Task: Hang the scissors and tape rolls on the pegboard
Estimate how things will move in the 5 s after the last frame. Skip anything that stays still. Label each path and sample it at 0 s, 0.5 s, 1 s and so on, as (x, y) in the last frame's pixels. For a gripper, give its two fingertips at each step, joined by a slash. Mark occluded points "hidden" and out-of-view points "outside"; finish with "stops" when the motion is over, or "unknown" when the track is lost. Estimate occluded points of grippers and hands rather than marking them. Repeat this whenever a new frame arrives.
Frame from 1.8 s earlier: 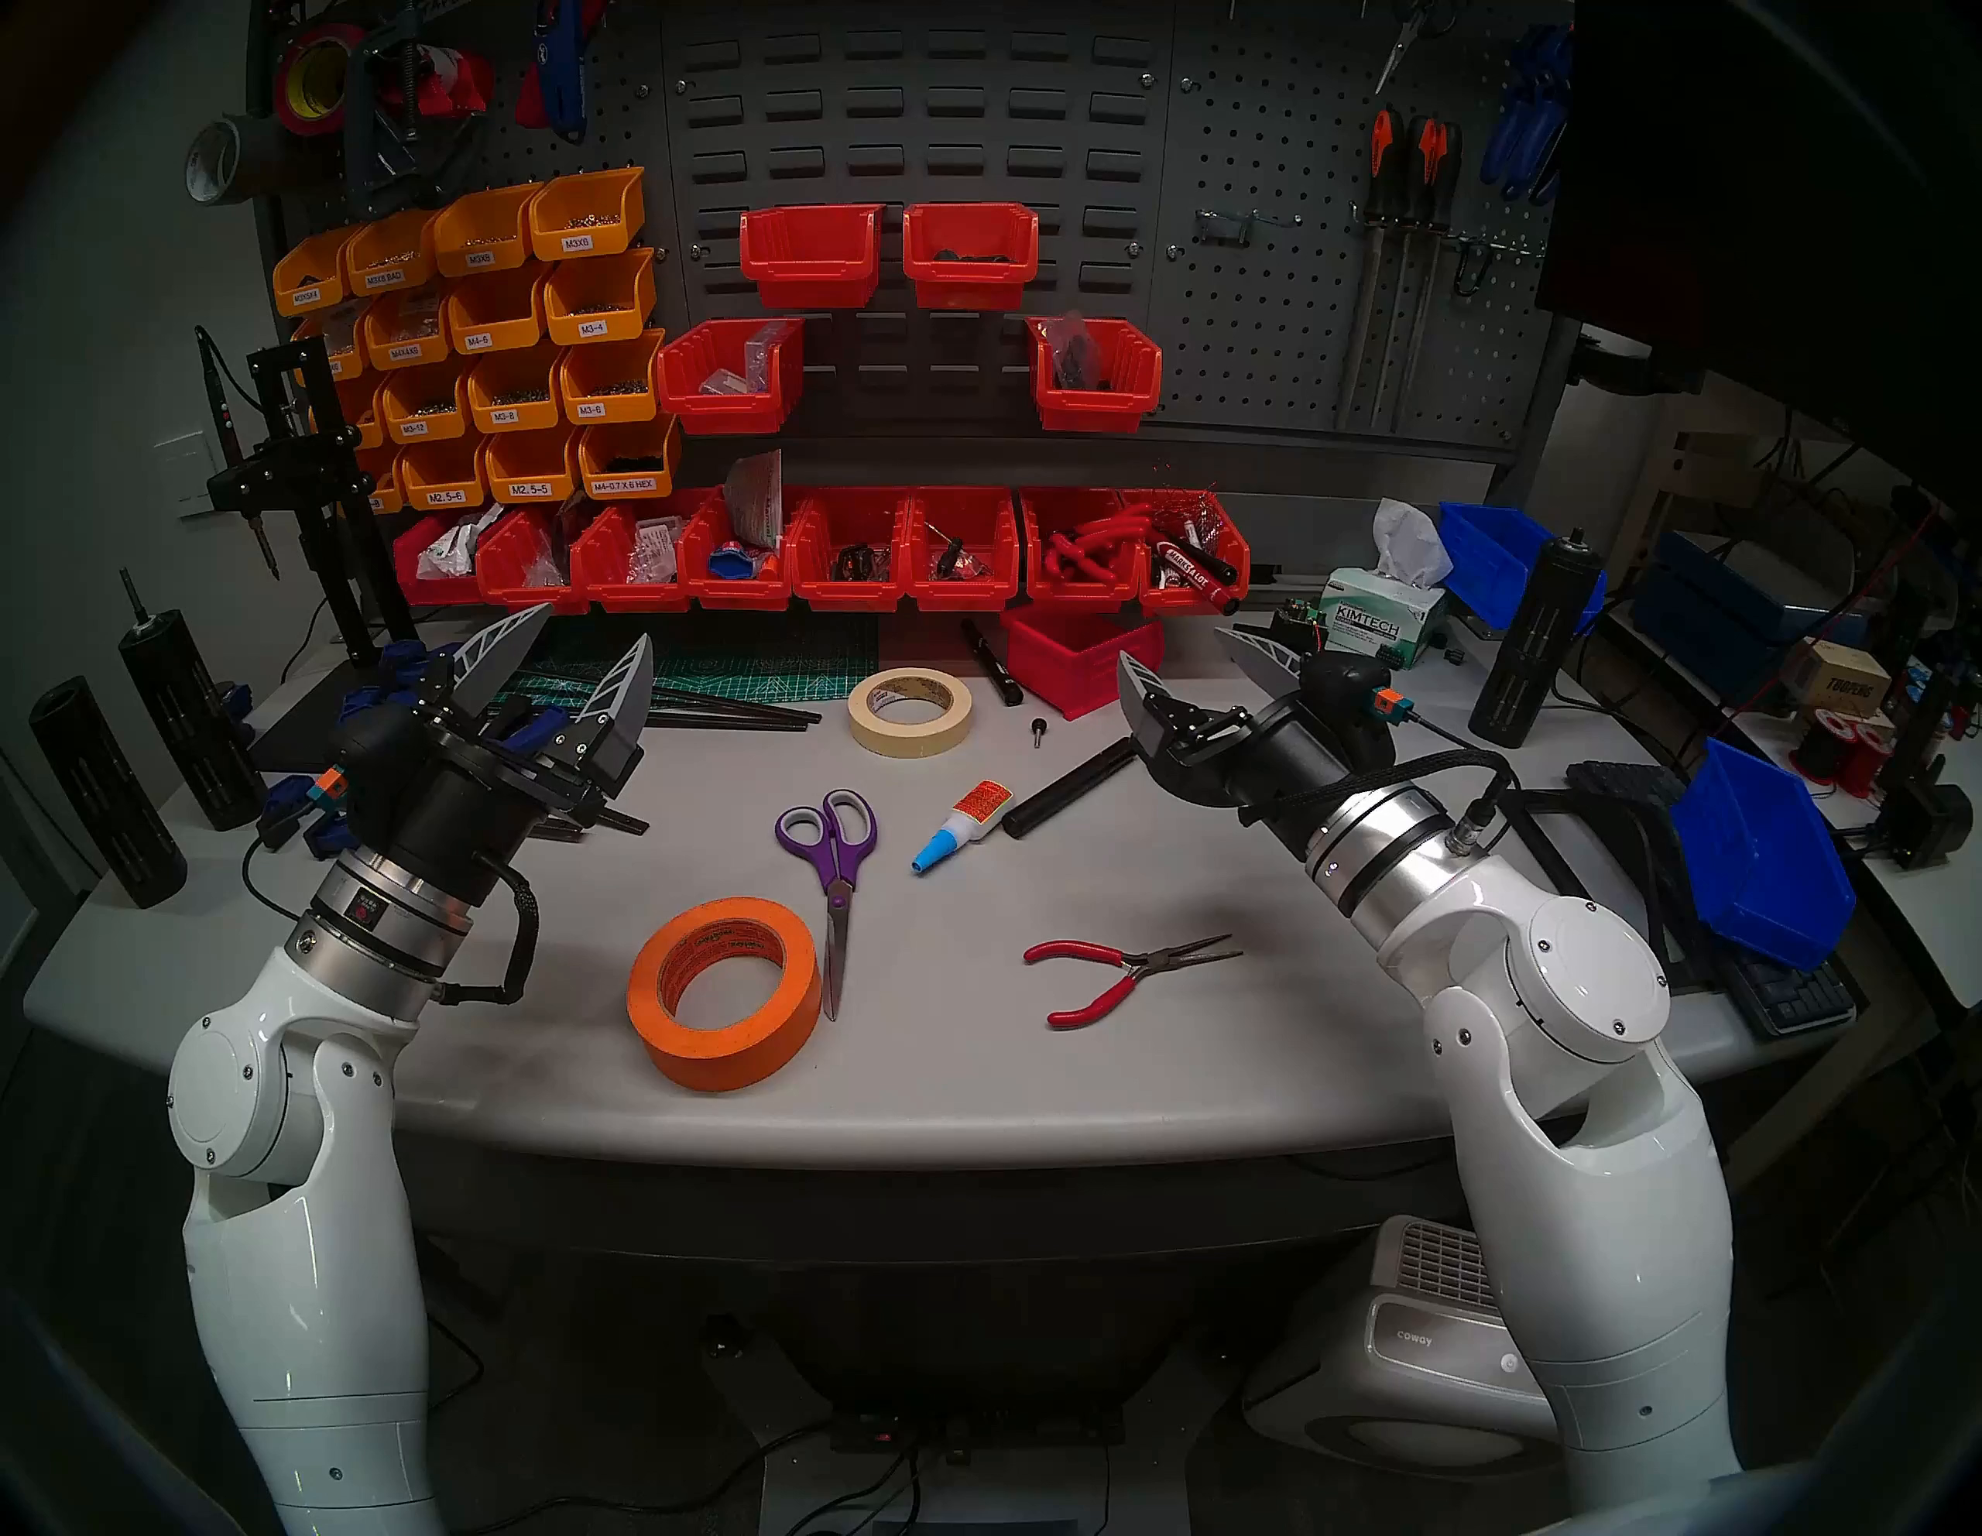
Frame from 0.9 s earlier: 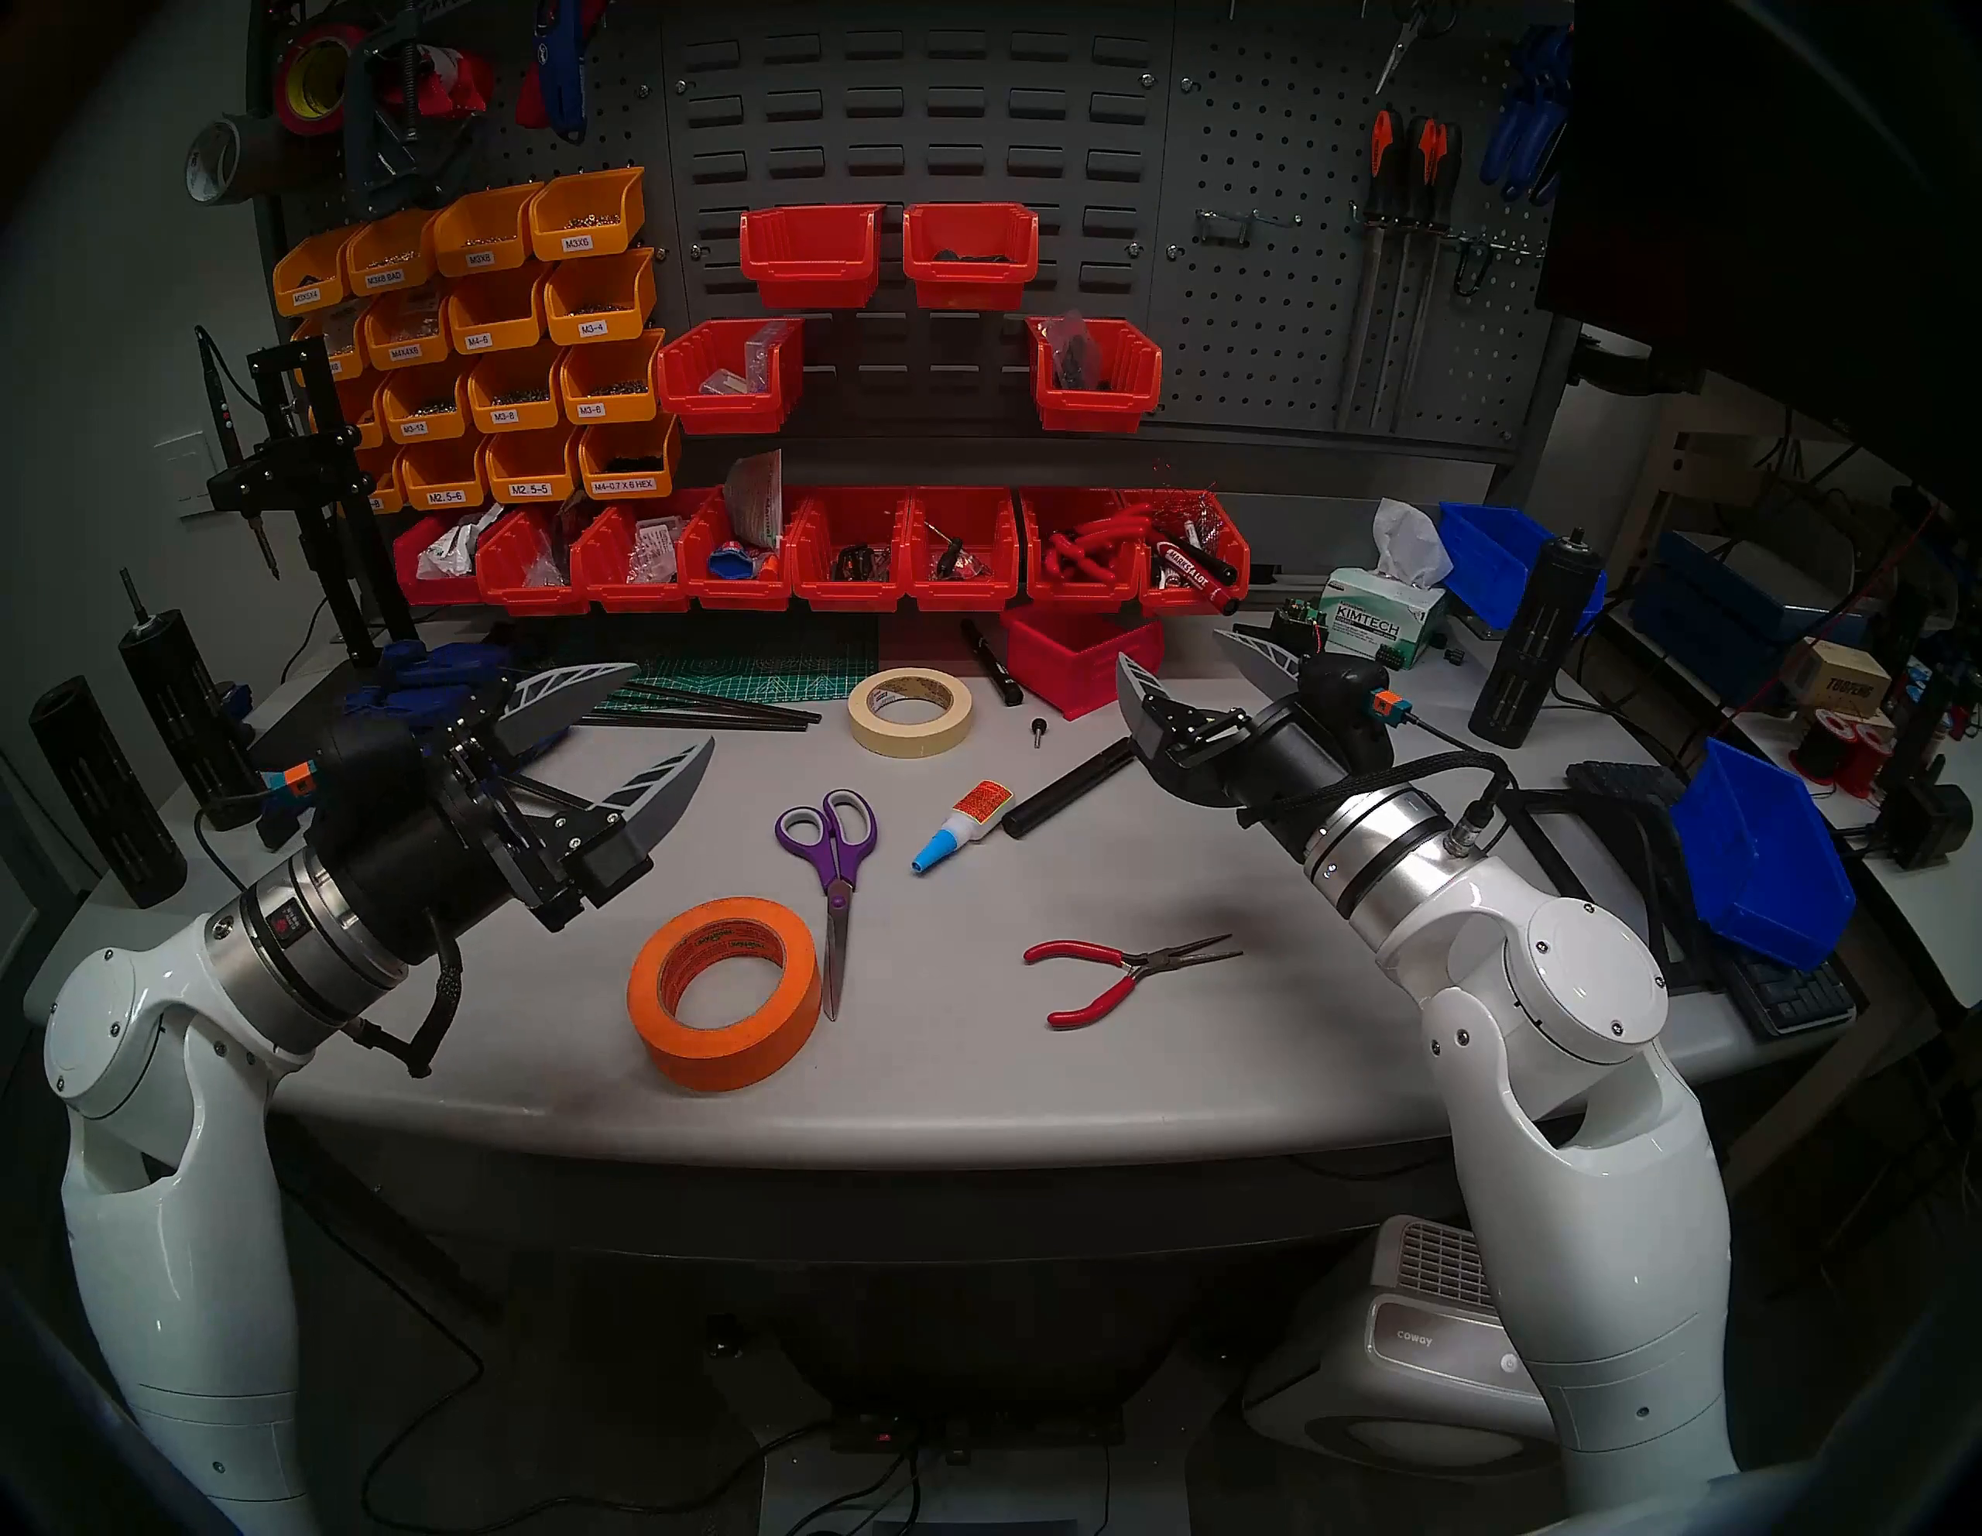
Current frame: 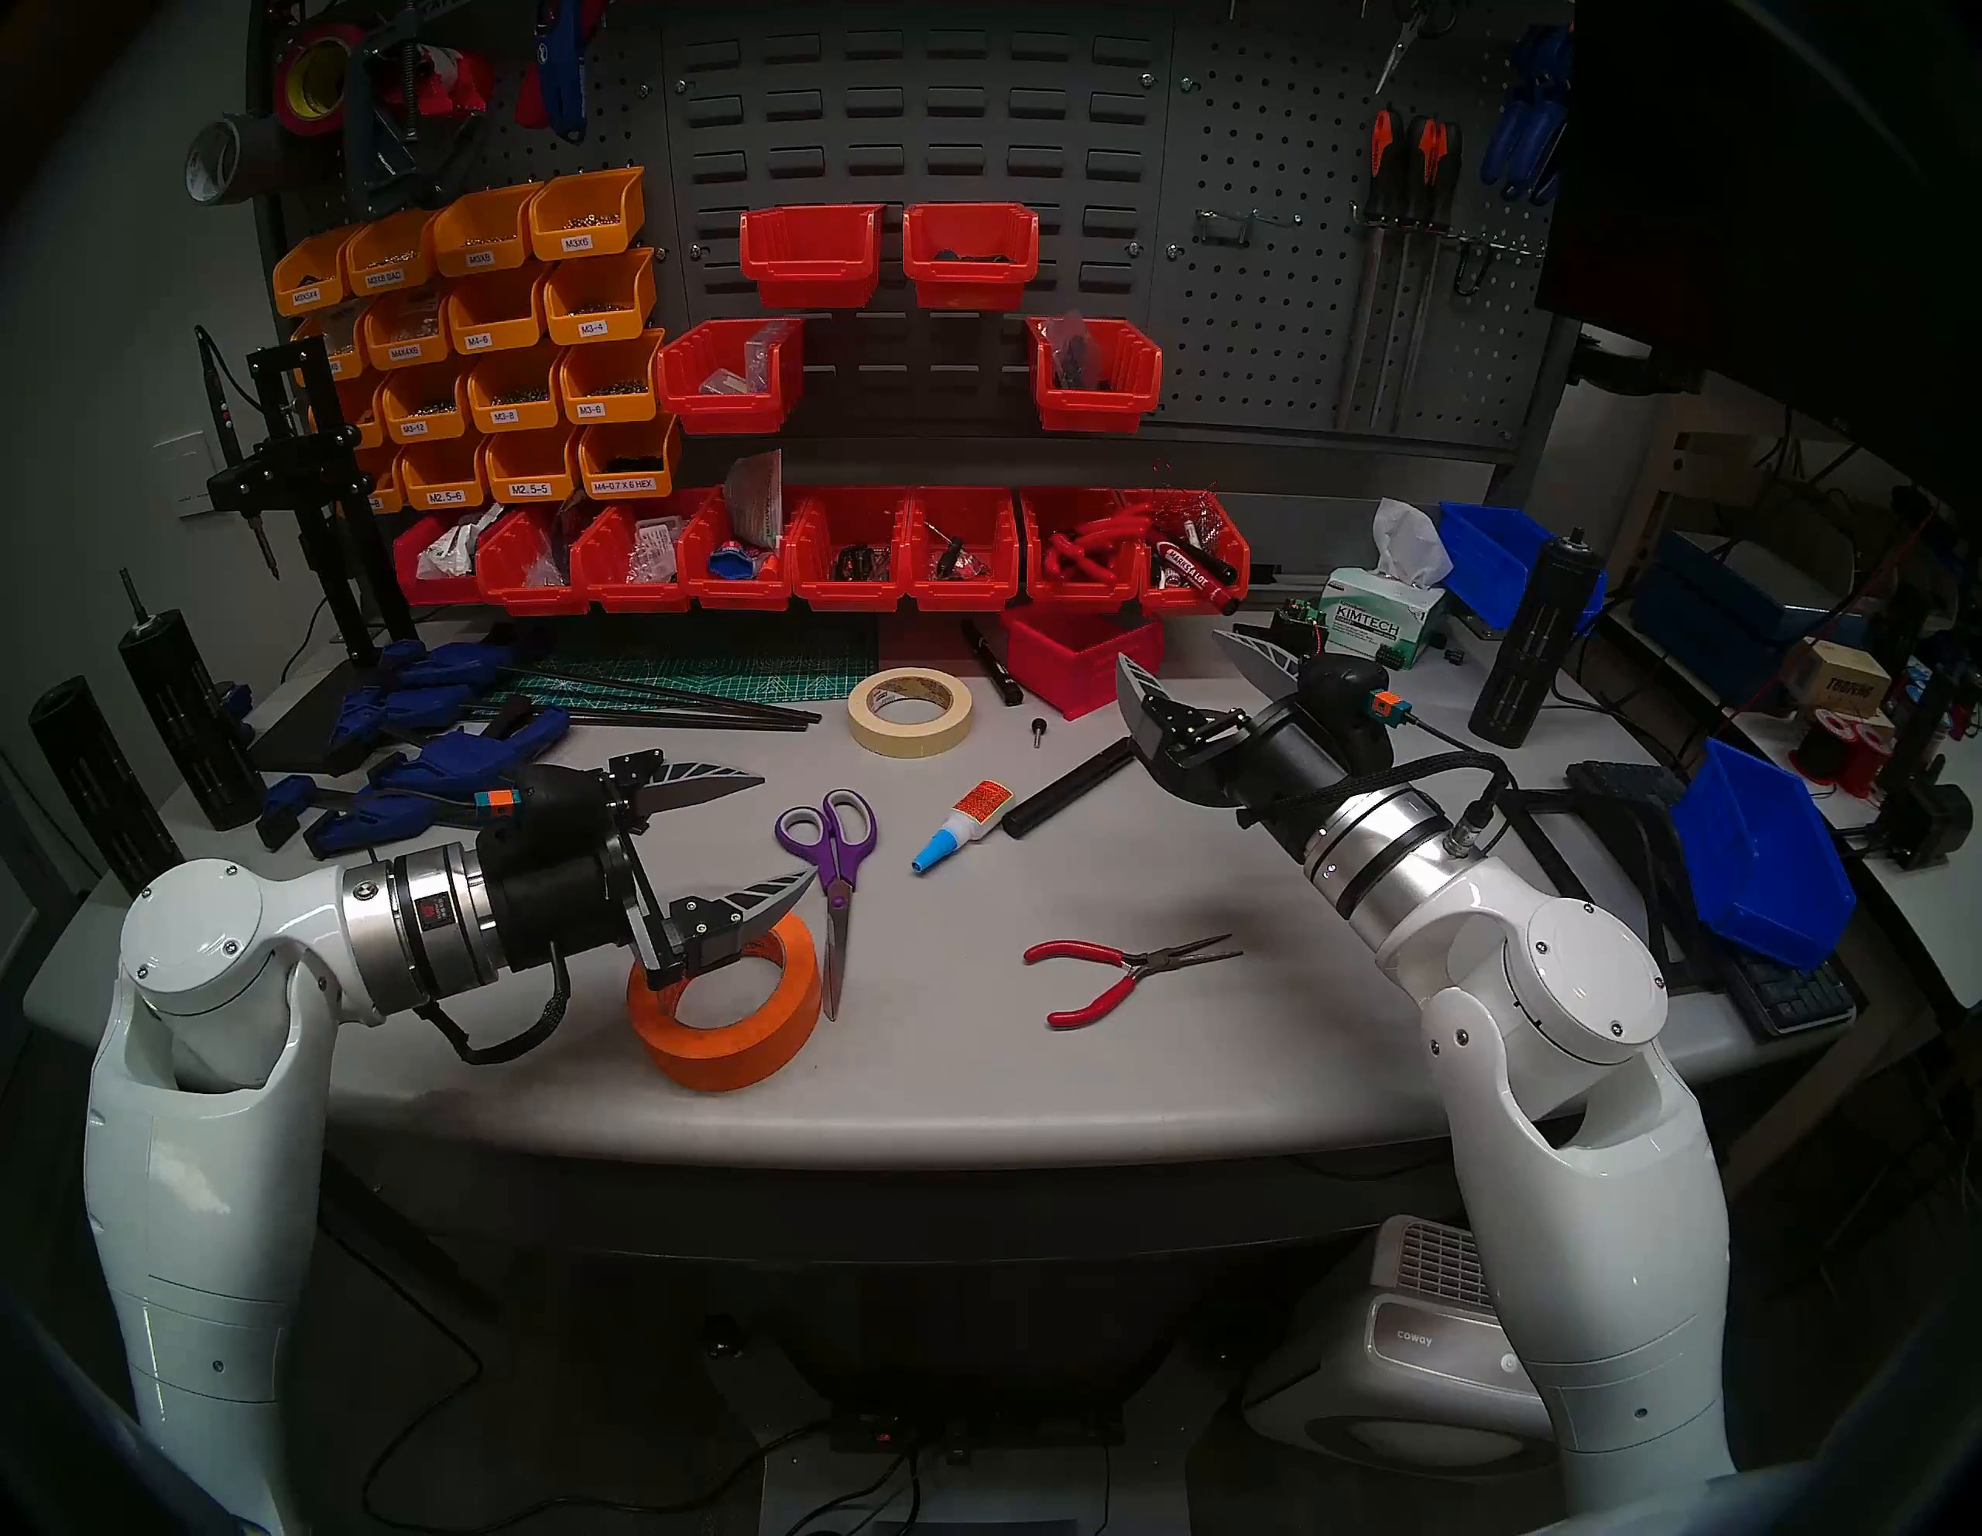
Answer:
orange tape roll: (725, 991) (725, 991) (725, 991) (725, 991) (730, 987) (731, 983) (715, 985) (716, 912) (725, 723) (712, 525) (697, 427)
robot's left gripper: (701, 792)/(749, 885) (657, 797)/(691, 898) (635, 819)/(648, 931) (660, 849)/(666, 955) (678, 836)/(686, 936) (696, 835)/(699, 932) (687, 858)/(687, 935) (685, 856)/(685, 873) (658, 650)/(663, 662) (610, 472)/(619, 483) (549, 381)/(563, 389)

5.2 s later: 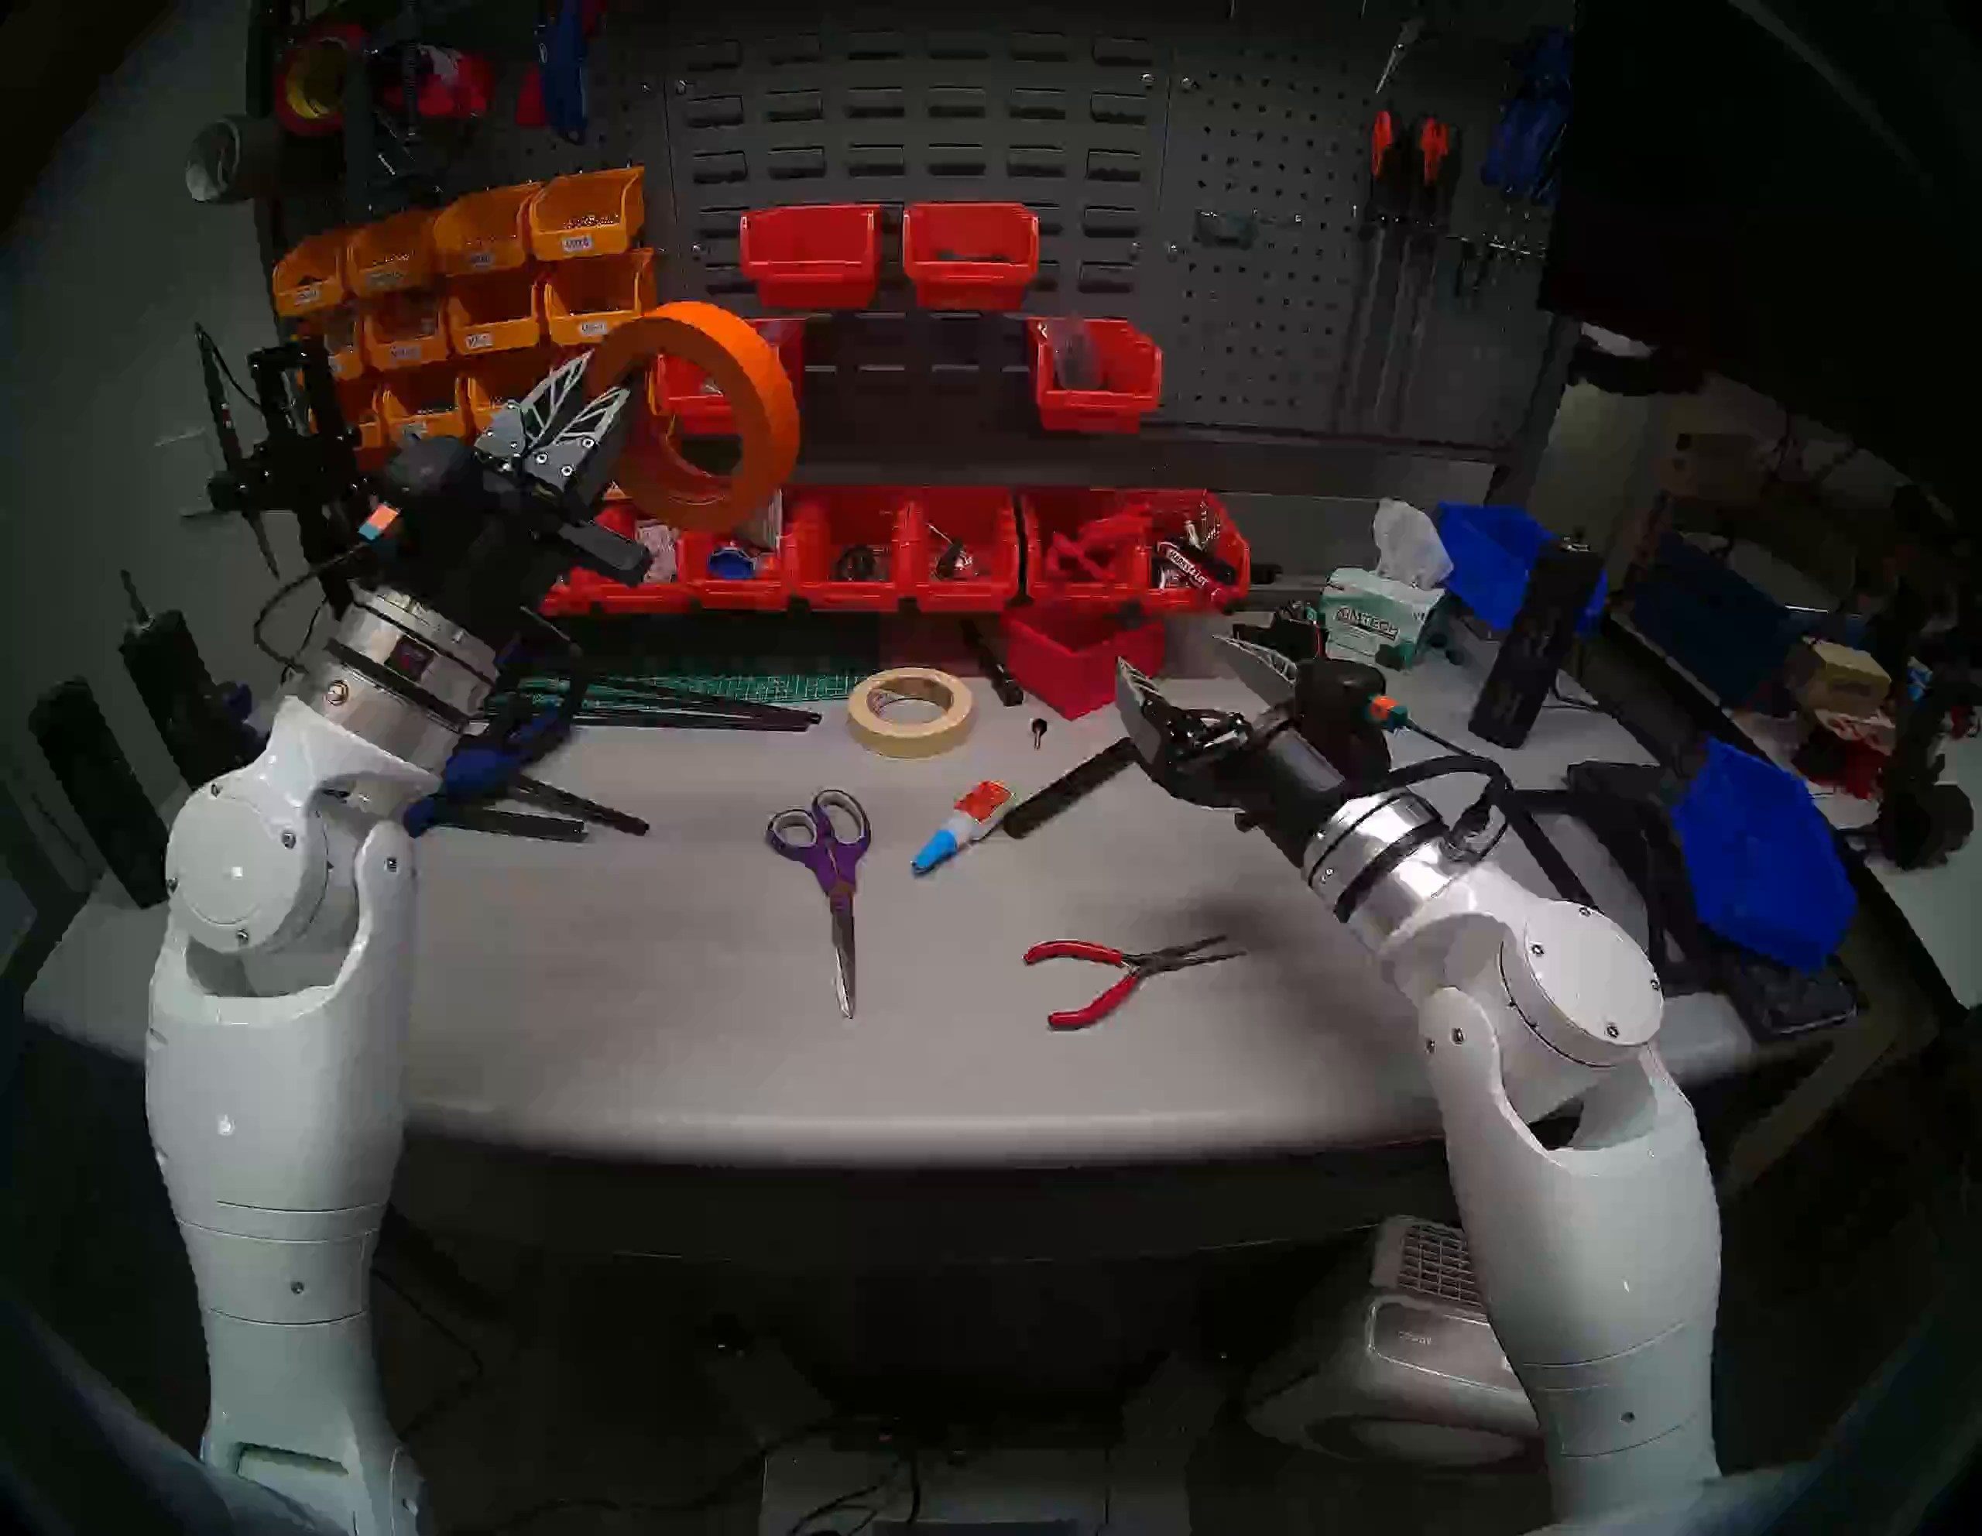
orange tape roll: (691, 415) (715, 415) (756, 464) (779, 483) (775, 483) (795, 483) (791, 474) (814, 468) (821, 461) (883, 477) (1037, 437)
robot's left gripper: (568, 407)/(583, 414) (604, 428)/(620, 433) (648, 482)/(664, 487) (682, 500)/(697, 504) (670, 506)/(686, 509) (705, 505)/(721, 509) (676, 487)/(692, 490) (686, 525)/(703, 529) (702, 536)/(715, 539) (680, 515)/(816, 555) (489, 469)/(620, 478)
robot's right gripper: (1249, 680)/(1159, 705) (1210, 674)/(1119, 704) (1139, 606)/(1045, 648) (1056, 563)/(960, 606) (1017, 519)/(918, 563) (985, 525)/(886, 574) (984, 507)/(882, 560) (979, 472)/(877, 524) (933, 482)/(912, 493) (974, 481)/(957, 489) (1099, 459)/(1086, 462)

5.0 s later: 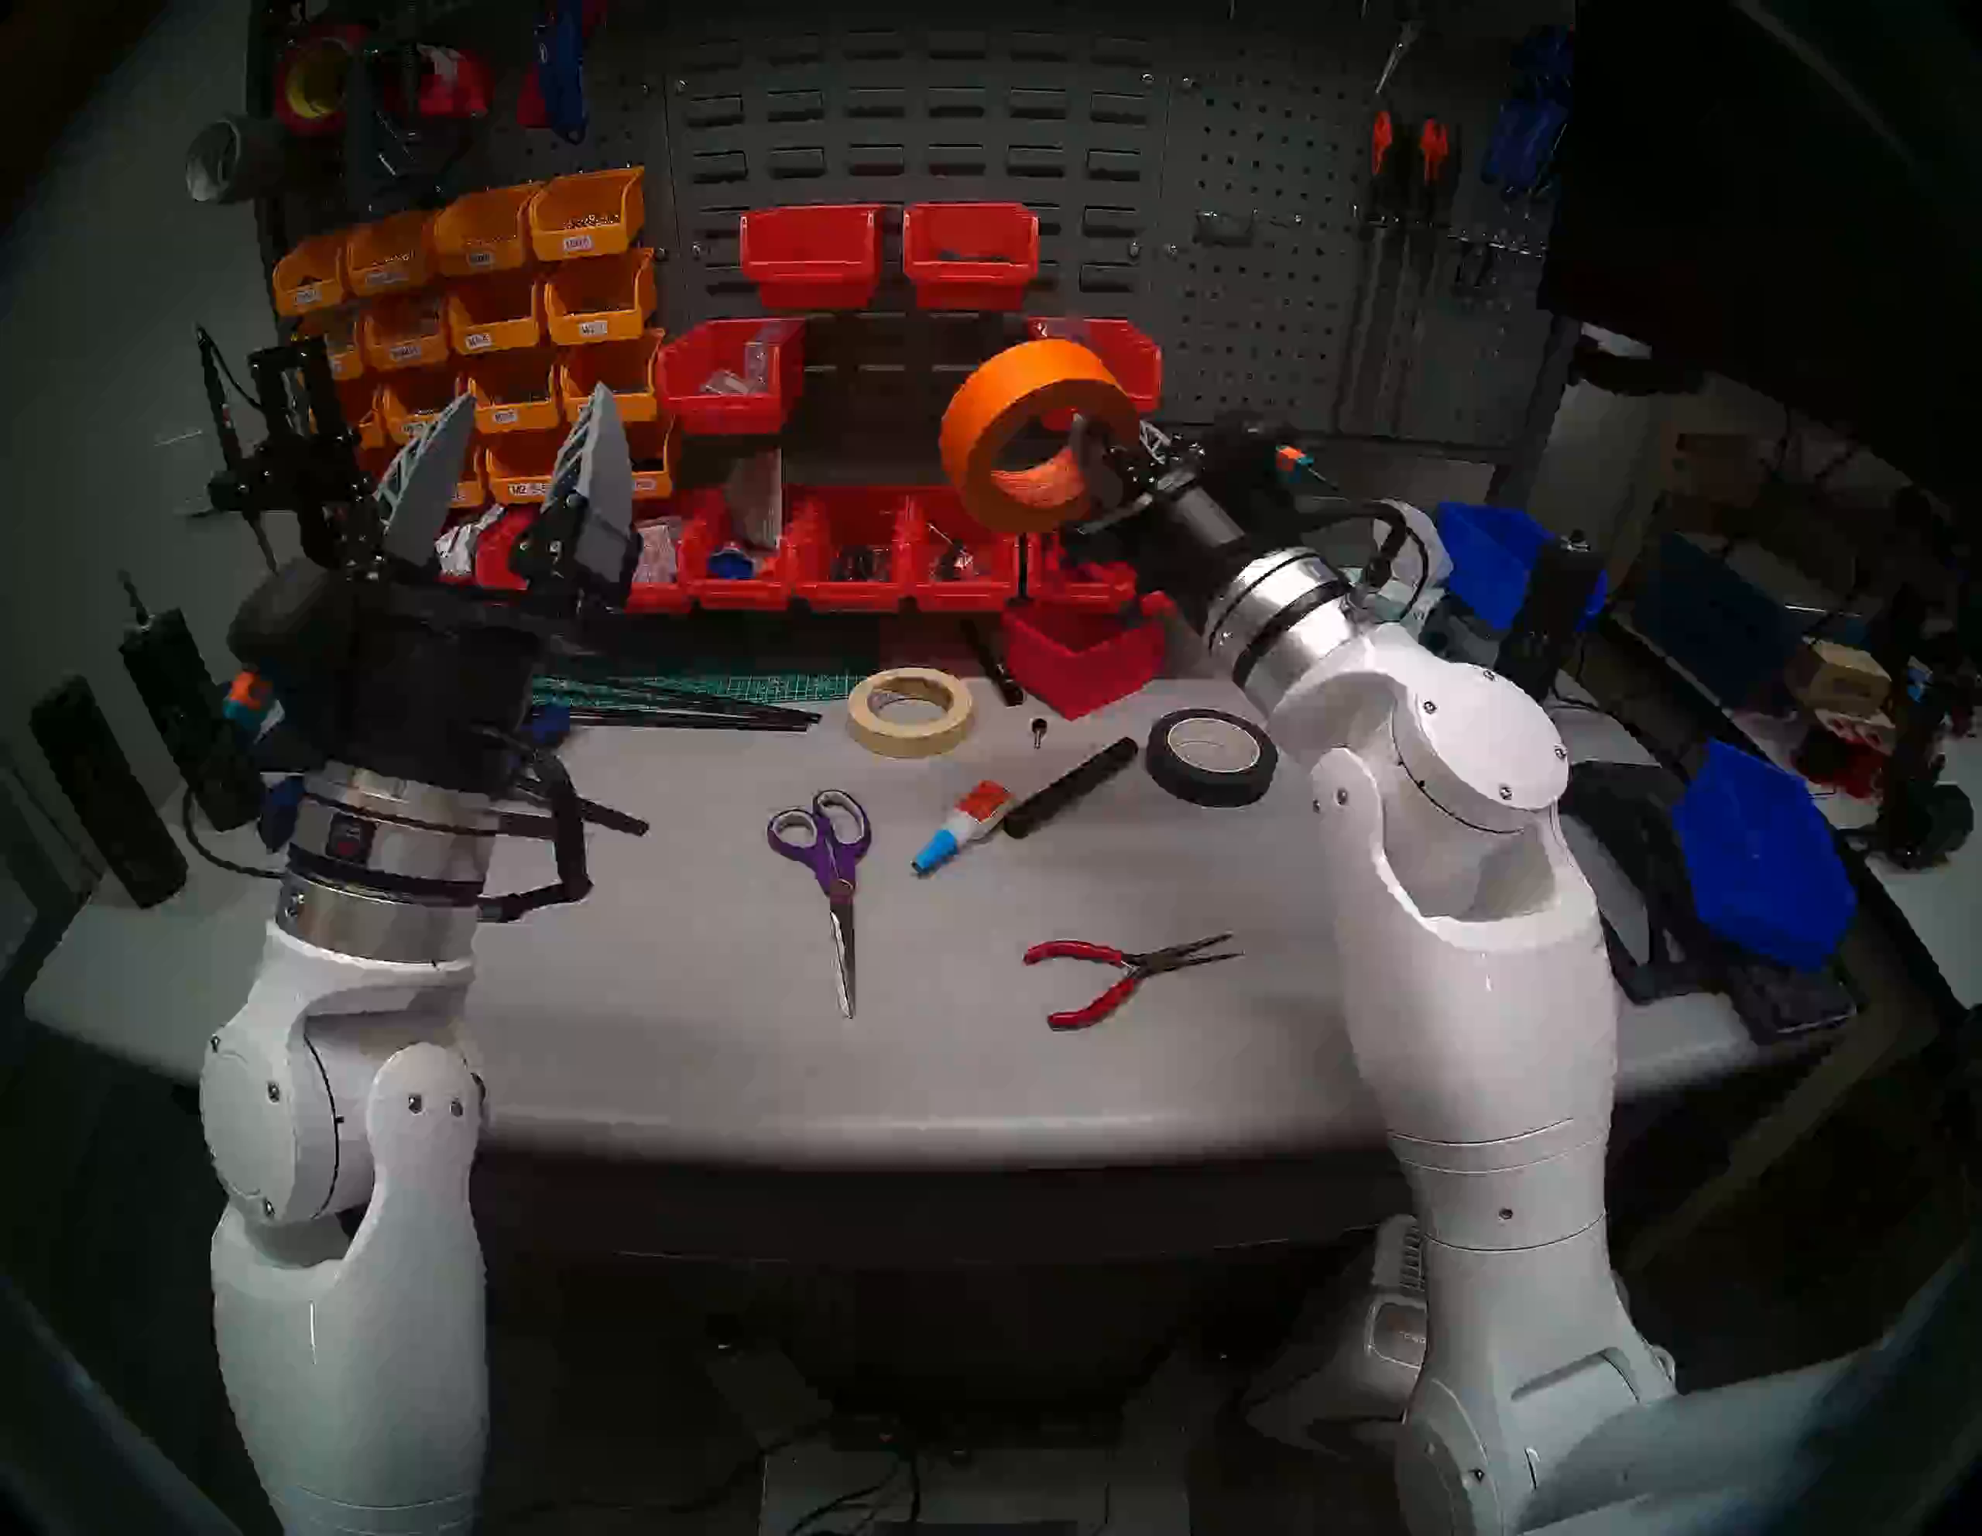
orange tape roll: (1037, 437) (1211, 378) (1262, 340) (1312, 302) (1329, 271) (1327, 253) (1312, 248) (1308, 235) stops
robot's left gripper: (489, 469)/(620, 478) (376, 605)/(491, 590) (362, 653)/(473, 637) (366, 655)/(475, 638) (375, 659)/(482, 642) (379, 651)/(486, 634) (387, 643)/(494, 627) (391, 635)/(498, 620) (389, 626)/(496, 611) stops
robot's right gripper: (1099, 459)/(1086, 462) (1282, 414)/(1270, 414) (1339, 387)/(1329, 384) (1376, 357)/(1367, 352) (1391, 320)/(1383, 314) (1378, 313)/(1371, 305) (1355, 308)/(1349, 299) (1345, 290)/(1340, 280) (1345, 294)/(1340, 284) (1326, 288)/(1323, 278) (1322, 259)/(1318, 248)

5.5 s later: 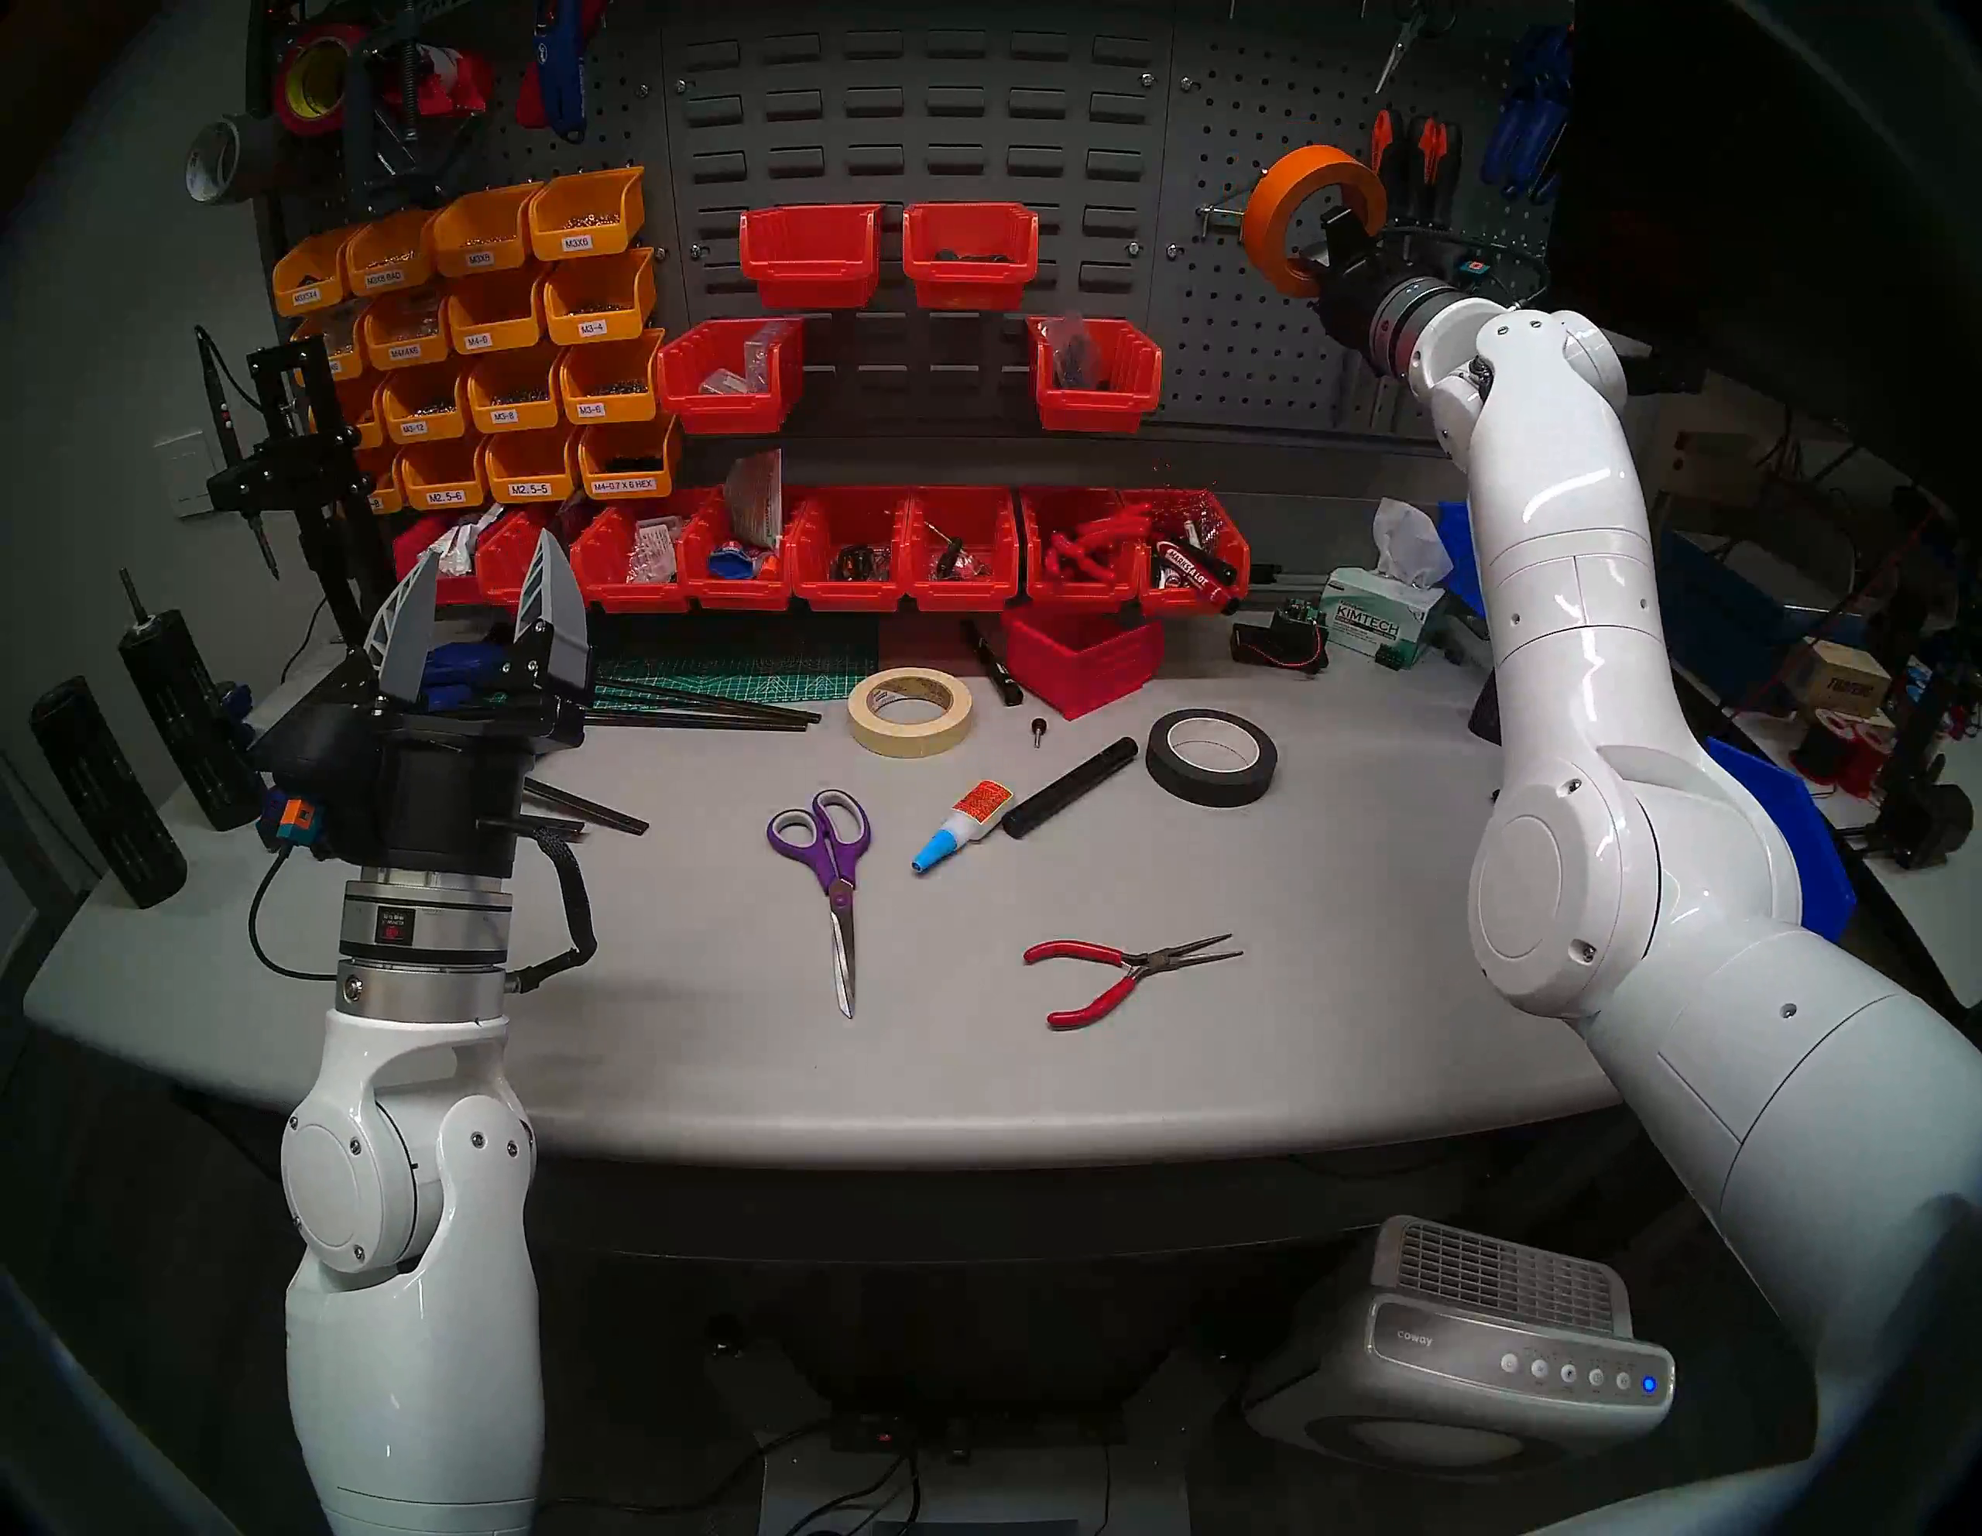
orange tape roll: (1313, 220) (1311, 218) (1310, 241) (1314, 250) (1296, 250) (1263, 228) (1271, 212) (1304, 214) (1292, 220) (1283, 224) (1279, 230)
robot's right gripper: (1337, 275)/(1333, 264) (1333, 264)/(1330, 254) (1333, 295)/(1329, 286) (1341, 295)/(1337, 286) (1335, 308)/(1331, 299) (1292, 277)/(1287, 269) (1331, 249)/(1326, 241) (1348, 263)/(1342, 255) (1320, 284)/(1314, 276) stops

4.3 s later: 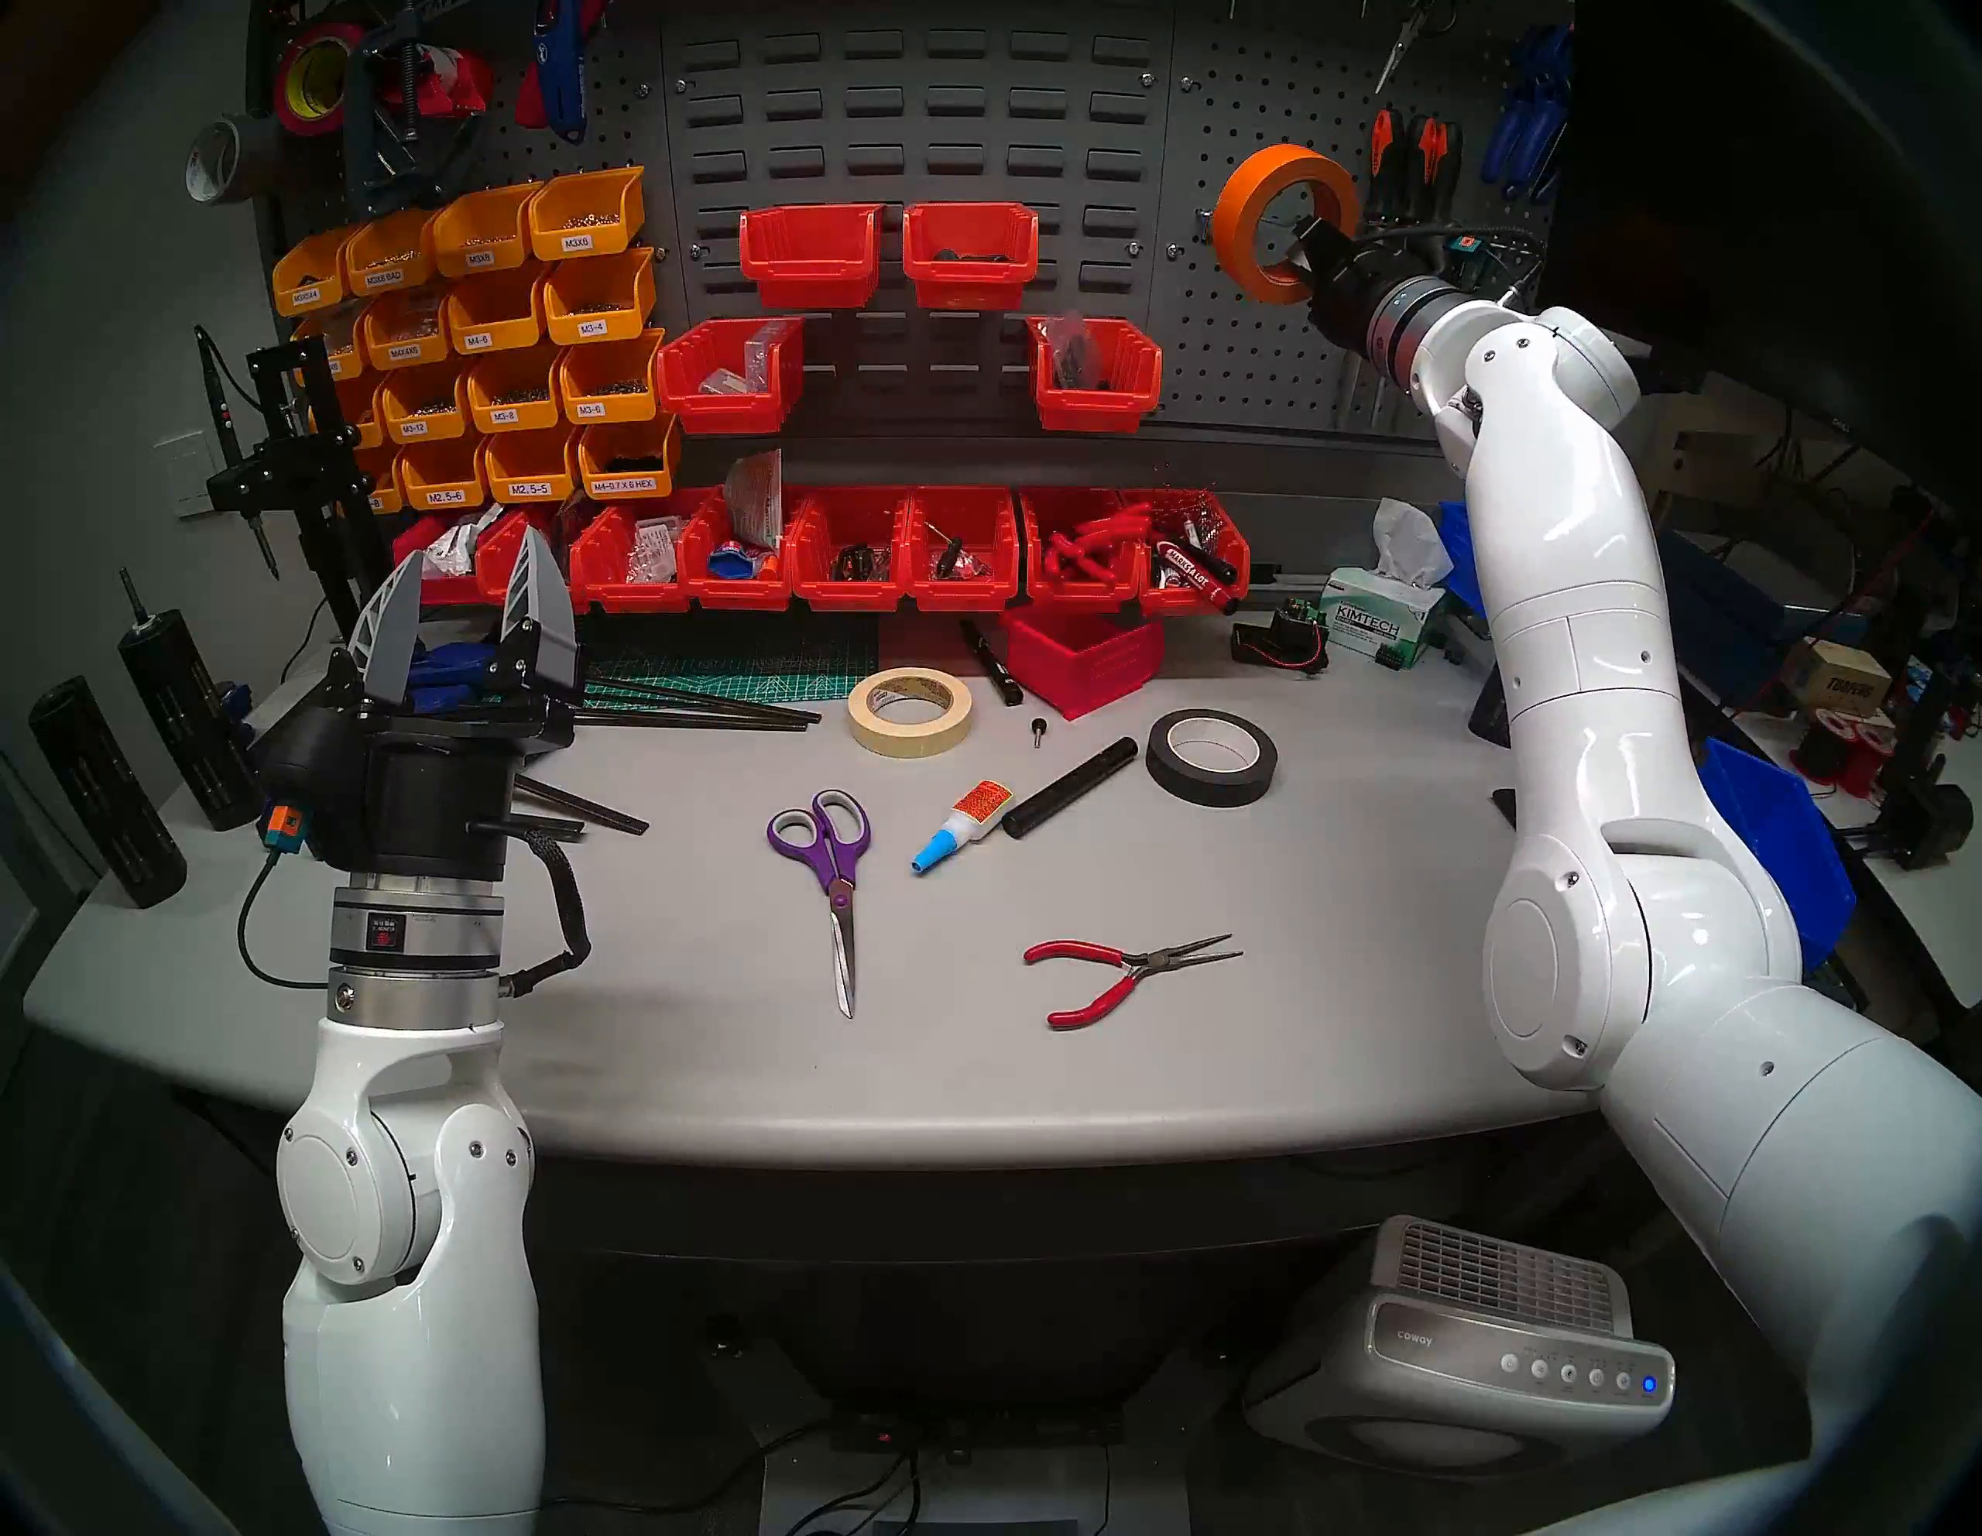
orange tape roll: (1285, 223) (1279, 226) (1279, 235) (1279, 233) (1268, 241) (1254, 254) stops
robot's left gripper: (402, 624)/(517, 606) (402, 623)/(517, 605) (401, 622)/(516, 605) (402, 624)/(516, 605) (399, 626)/(513, 606) (391, 626)/(504, 606) (392, 624)/(504, 605) (401, 624)/(513, 606) (397, 626)/(508, 608) (406, 628)/(518, 612) (446, 600)/(560, 592)
robot's right gripper: (1330, 270)/(1324, 261) (1326, 268)/(1319, 260) (1327, 278)/(1320, 270) (1327, 275)/(1320, 267) (1318, 280)/(1311, 272) (1304, 291)/(1296, 284) (1331, 285)/(1308, 267) (1367, 307)/(1318, 274) (1359, 359)/(1309, 330) (1308, 369)/(1246, 347) (1255, 429)/(1188, 419)

